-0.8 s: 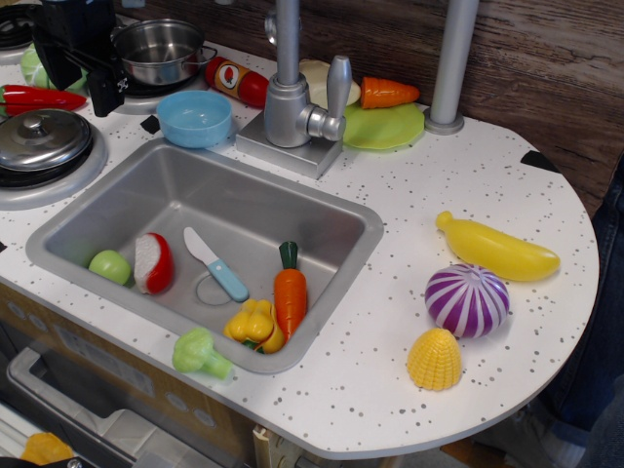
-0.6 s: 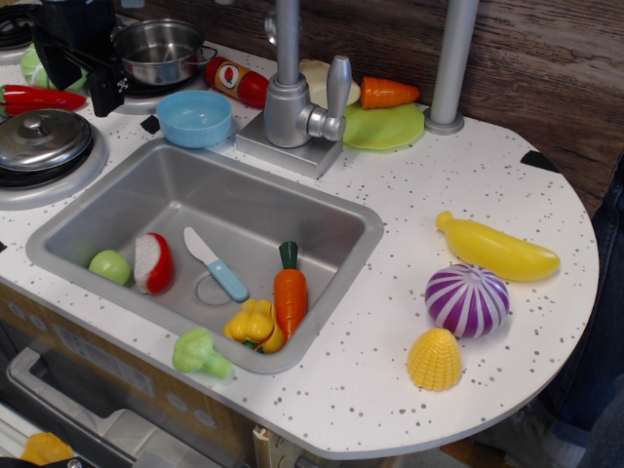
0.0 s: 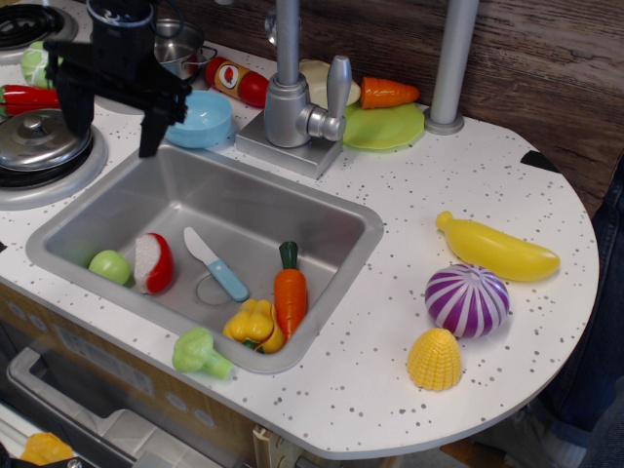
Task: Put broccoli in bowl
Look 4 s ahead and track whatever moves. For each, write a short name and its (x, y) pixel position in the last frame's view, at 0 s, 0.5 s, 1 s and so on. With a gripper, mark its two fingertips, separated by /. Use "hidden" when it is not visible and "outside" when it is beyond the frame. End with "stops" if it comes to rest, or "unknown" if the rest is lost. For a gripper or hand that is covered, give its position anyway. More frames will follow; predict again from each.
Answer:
green toy broccoli: (200, 354) (200, 354) (200, 354) (200, 354) (198, 355) (195, 355) (187, 329) (173, 249) (172, 141)
black robot gripper: (79, 137)/(146, 157) (133, 196)/(212, 198) (147, 268)/(223, 252) (160, 340)/(234, 305) (165, 364)/(230, 329) (167, 377)/(223, 345) (161, 355)/(211, 328) (145, 269)/(196, 252) (146, 152)/(193, 152)

